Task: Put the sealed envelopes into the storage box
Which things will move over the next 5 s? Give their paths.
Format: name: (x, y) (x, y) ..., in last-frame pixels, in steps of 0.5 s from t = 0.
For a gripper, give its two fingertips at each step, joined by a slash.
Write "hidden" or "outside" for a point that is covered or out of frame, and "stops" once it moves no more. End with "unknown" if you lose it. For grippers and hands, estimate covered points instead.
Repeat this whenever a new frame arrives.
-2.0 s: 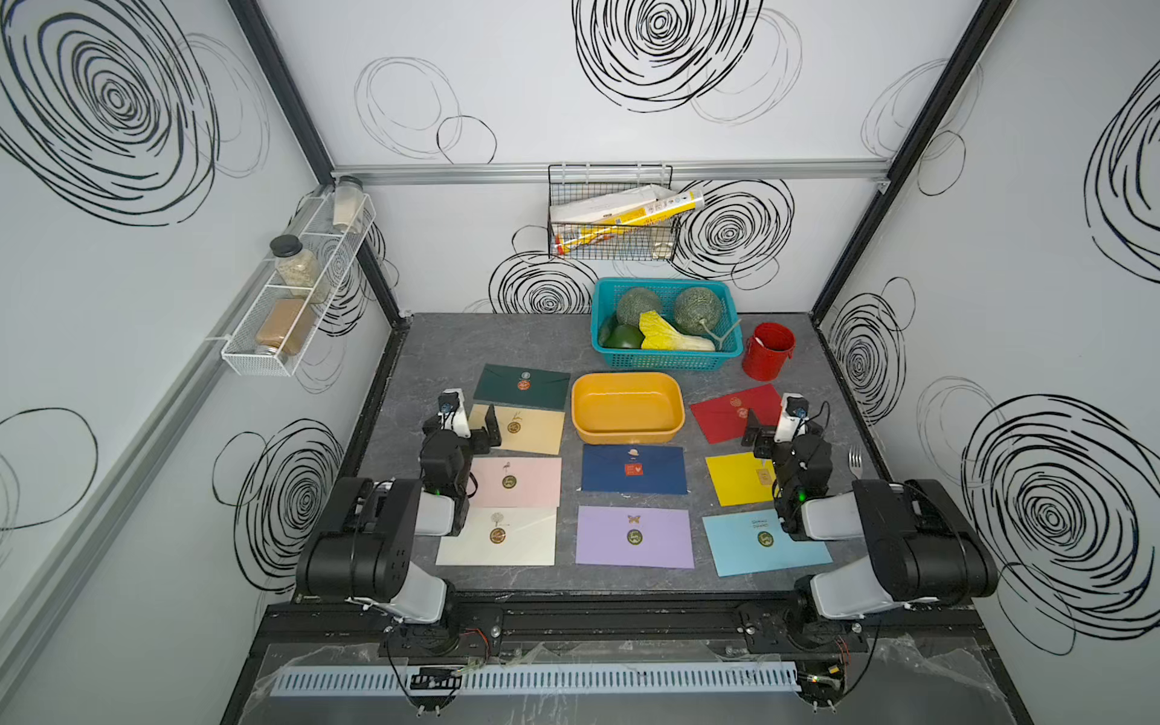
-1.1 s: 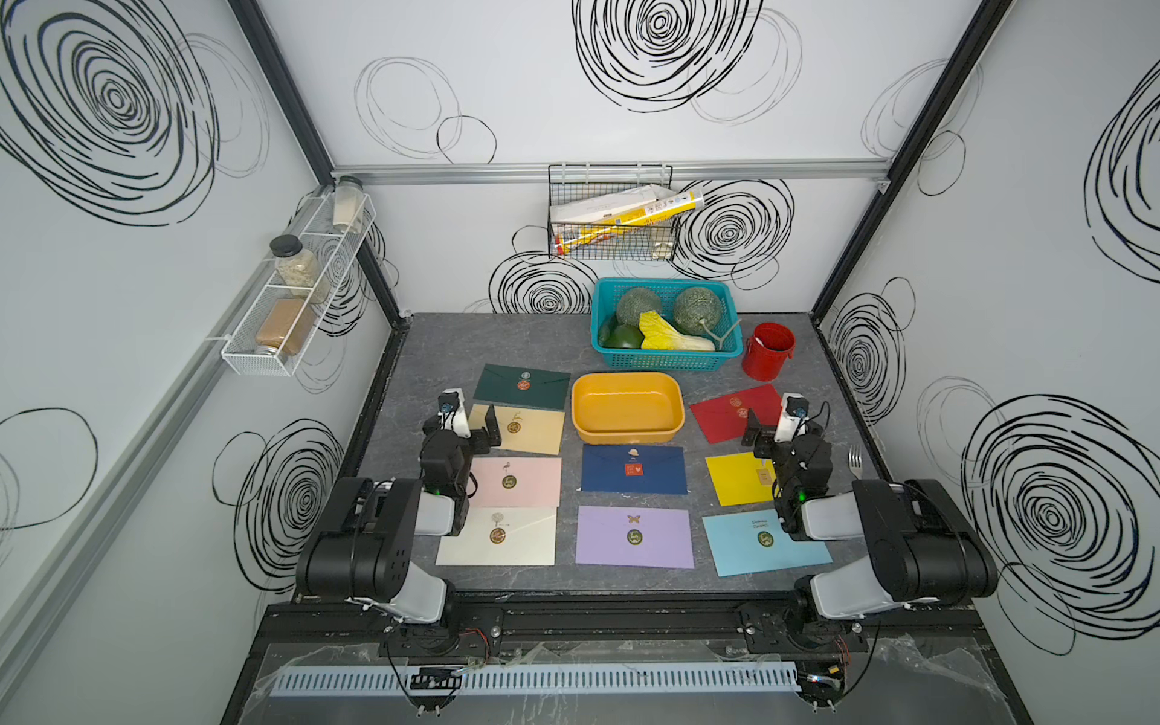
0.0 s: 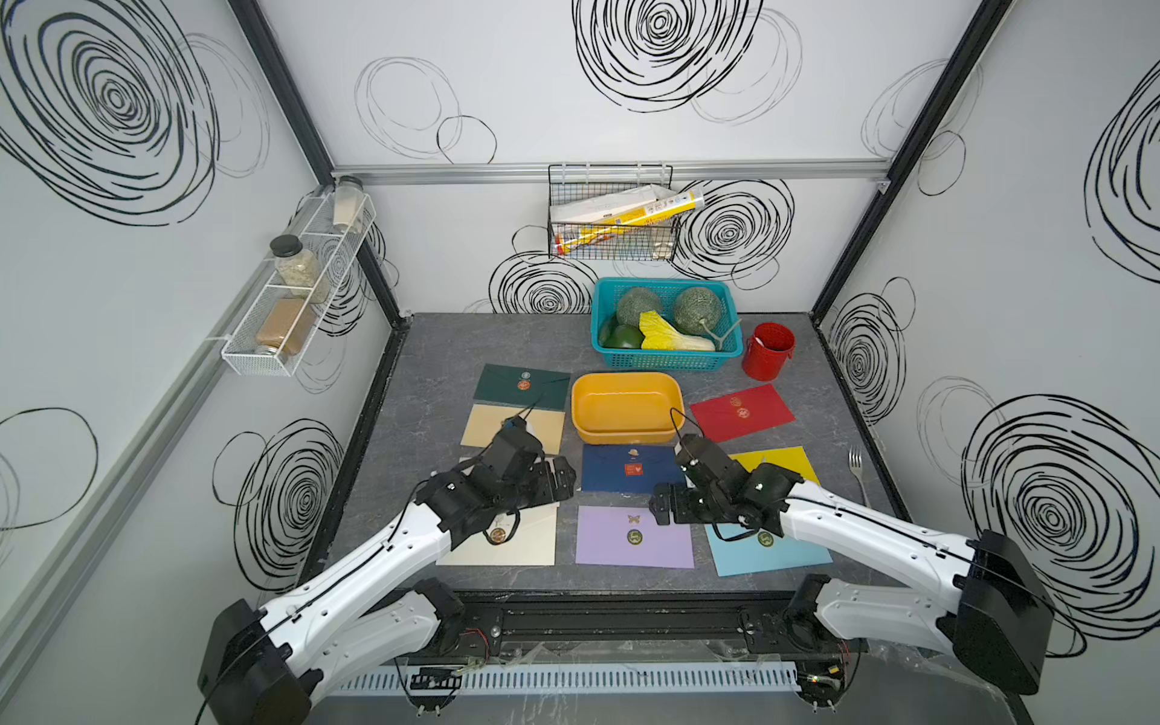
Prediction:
lavender envelope: (634, 536) (634, 536) (629, 525) (633, 520) (637, 523) (640, 526) (640, 528) (640, 523) (635, 473) (629, 422) (633, 401)
robot's left gripper: (527, 484)/(571, 473) (549, 538)/(597, 535) (577, 529)/(622, 527) (587, 526)/(630, 525) (579, 462)/(618, 470) (614, 477)/(634, 503) (628, 499)/(641, 523) (641, 509)/(645, 519) (648, 485)/(649, 487) (646, 386)/(648, 389) (619, 386)/(620, 388)
robot's right gripper: (652, 504)/(696, 504) (653, 542)/(697, 548) (638, 530)/(678, 538) (636, 527)/(672, 536) (642, 528)/(675, 535) (641, 529)/(675, 529) (644, 531)/(677, 526) (647, 532)/(681, 526) (653, 497)/(697, 491) (702, 402)/(751, 416) (686, 430)/(732, 441)

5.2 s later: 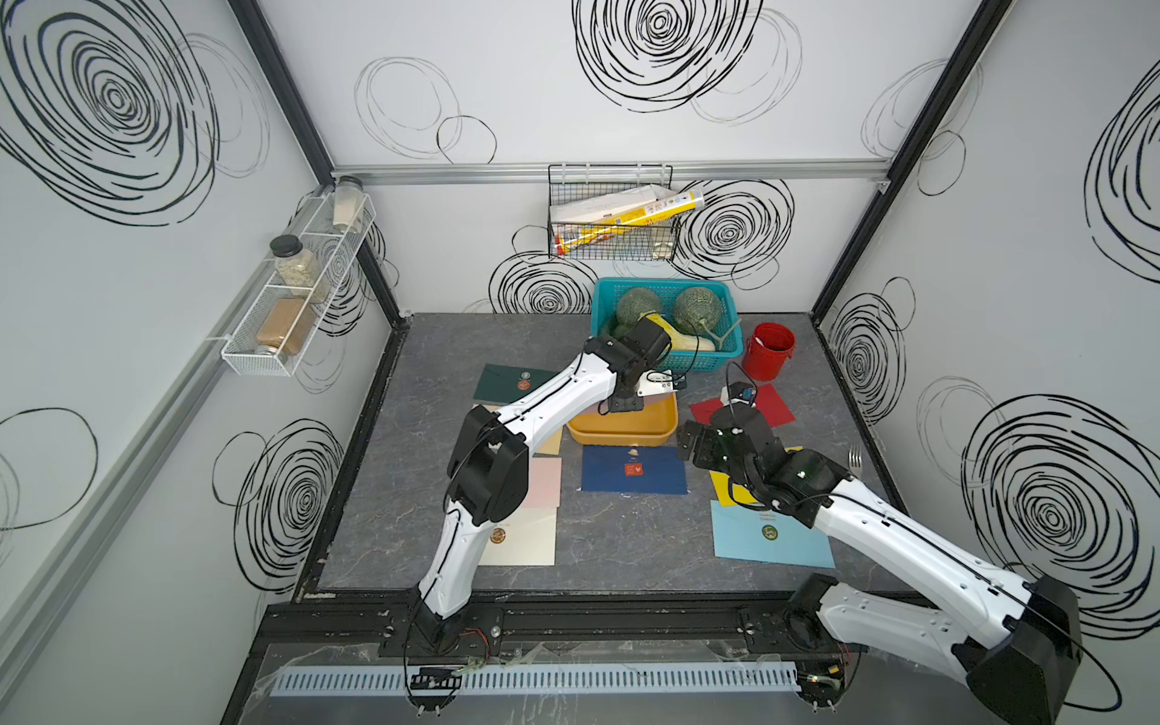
navy blue envelope: (633, 468) (633, 468) (633, 468) (633, 468) (633, 468) (632, 467) (629, 461) (627, 468) (625, 475) (619, 484) (614, 495)
robot's left gripper: (625, 389)/(626, 392) (626, 366)/(627, 399) (608, 303)/(620, 344) (550, 307)/(596, 318) (544, 463)/(587, 466) (573, 463)/(612, 463) (585, 463)/(621, 462) (589, 476)/(625, 477) (593, 479)/(626, 479) (593, 486)/(619, 487) (587, 492)/(615, 498)
robot's right gripper: (679, 430)/(726, 440) (670, 419)/(716, 429) (664, 411)/(709, 419) (660, 461)/(704, 465) (649, 476)/(691, 478) (641, 468)/(683, 471) (632, 467)/(670, 470) (632, 479)/(667, 486) (627, 479)/(659, 485) (632, 483)/(668, 483) (614, 458)/(635, 446)

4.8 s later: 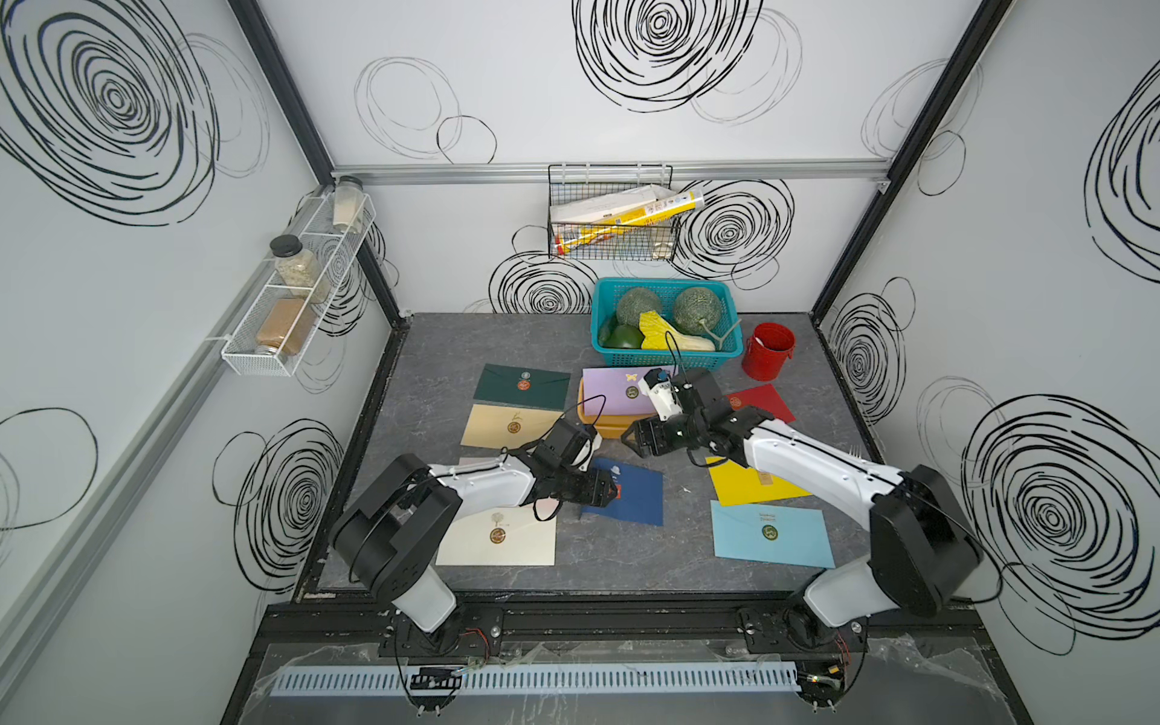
lavender envelope: (631, 391) (631, 391) (631, 391) (631, 391) (631, 391) (632, 391) (641, 413) (637, 439) (636, 449) hidden hidden
navy blue envelope: (614, 491) (614, 498) (614, 503) (614, 511) (613, 493) (635, 449) (660, 387) (643, 413) (640, 435) (636, 413) (634, 402)
orange storage box: (634, 406) (634, 406) (634, 406) (634, 406) (634, 406) (636, 406) (640, 418) (636, 442) (636, 444) (635, 416) (634, 404)
pink envelope: (507, 482) (507, 482) (507, 482) (507, 482) (483, 470) stops
robot's left gripper: (588, 490)/(616, 494) (586, 494)/(614, 500) (587, 495)/(615, 503) (584, 496)/(615, 504) (545, 409)/(582, 403) (569, 416)/(591, 413) (584, 415)/(588, 414) (575, 435)/(580, 435) (575, 437)/(579, 438) (575, 424)/(579, 423) (562, 409)/(606, 405)
robot's right gripper: (622, 440)/(648, 432) (612, 469)/(629, 455) (608, 483)/(618, 471) (612, 482)/(612, 482) (617, 472)/(618, 471) (637, 440)/(637, 440) (662, 364)/(663, 363) (642, 397)/(642, 396) (637, 415)/(638, 413) (657, 341)/(698, 322) (708, 433)/(753, 446)

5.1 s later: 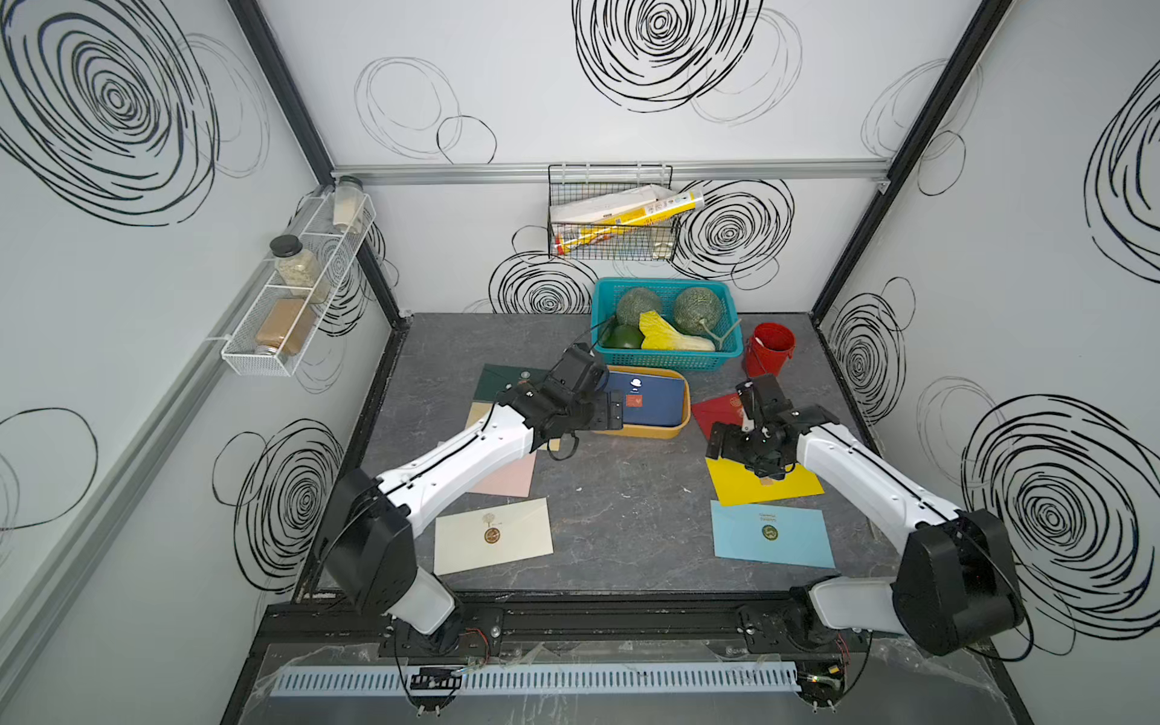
light blue envelope: (770, 533) (763, 532) (703, 523) (620, 497) (620, 497) (620, 496) (618, 489) (616, 490) (628, 498) (634, 504) (639, 508)
robot's left gripper: (571, 407)/(617, 407) (541, 430)/(587, 430) (534, 431)/(580, 431) (518, 437)/(563, 436) (560, 463)/(599, 475) (572, 468)/(610, 481) (578, 481)/(614, 491) (574, 488)/(610, 497) (607, 454)/(627, 473) (619, 469)/(632, 487) (630, 483)/(635, 491)
robot's right gripper: (708, 450)/(753, 465) (704, 522)/(751, 541) (634, 521)/(681, 531) (580, 483)/(621, 497) (628, 490)/(667, 511) (632, 491)/(668, 517) (621, 482)/(655, 505) (624, 487)/(652, 498) (628, 491)/(656, 489) (631, 497)/(657, 489) (635, 500)/(661, 490)

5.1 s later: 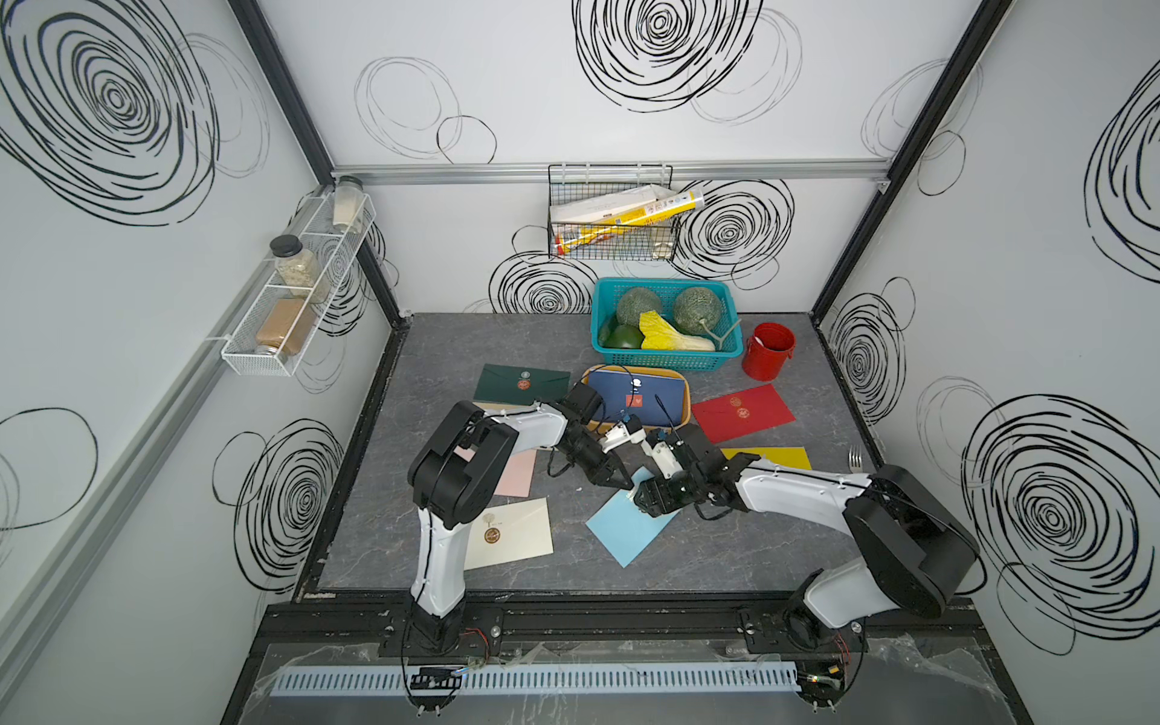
navy blue envelope: (634, 401) (634, 401) (634, 401) (638, 405) (637, 417) (636, 429) stops
light blue envelope: (640, 509) (641, 470) (617, 413) (611, 393) (621, 407) (631, 421) (631, 425) stops
orange storage box: (634, 402) (634, 402) (634, 402) (638, 408) (637, 419) (636, 429) stops
robot's left gripper: (632, 488)/(633, 488) (637, 443)/(638, 445) (611, 403)/(612, 405) (609, 377)/(611, 379) (626, 388)/(628, 392) (626, 409)/(628, 415) (624, 406)/(628, 425) (603, 324)/(638, 355) (544, 435)/(589, 436) stops
robot's right gripper: (636, 500)/(662, 490) (667, 428)/(709, 425) (681, 396)/(706, 402) (685, 405)/(689, 406) (683, 419)/(688, 419) (680, 394)/(702, 394) (722, 368)/(752, 372) (698, 404)/(740, 410) (676, 413)/(708, 413) (617, 369)/(645, 367) (629, 389)/(660, 388)

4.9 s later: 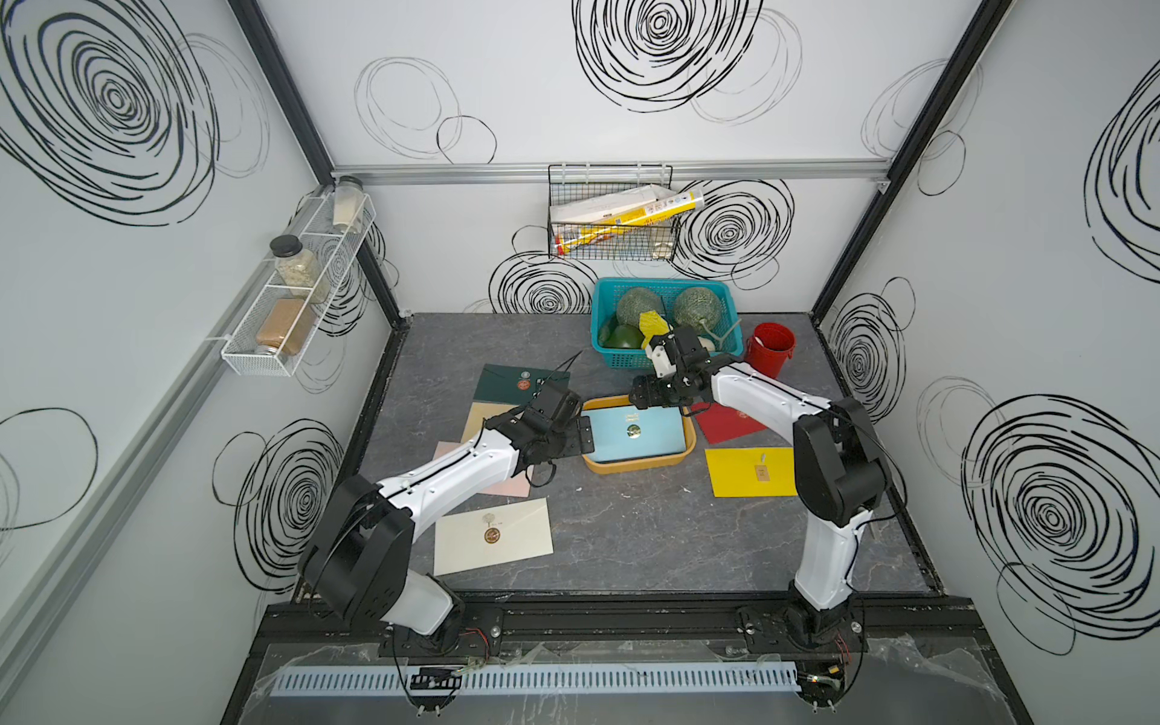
yellow envelope: (761, 473) (761, 473) (761, 473) (761, 473) (755, 472) (720, 478) (654, 500) (653, 500) (649, 497) stops
robot's left gripper: (543, 442)/(587, 434) (555, 449)/(591, 446) (581, 435)/(593, 434) (564, 403)/(604, 402) (553, 383)/(602, 391) (539, 426)/(587, 427) (543, 469)/(589, 460) (576, 496)/(620, 492) (596, 499)/(639, 497) (602, 497)/(644, 496) (606, 494)/(639, 493)
robot's right gripper: (630, 397)/(659, 396) (657, 384)/(690, 383) (669, 433)/(691, 433) (663, 407)/(702, 409) (718, 465)/(762, 477) (666, 478)/(707, 481) (618, 469)/(657, 484) (676, 489)/(718, 501) (657, 494)/(698, 495) (645, 494)/(684, 496) (644, 492)/(680, 496)

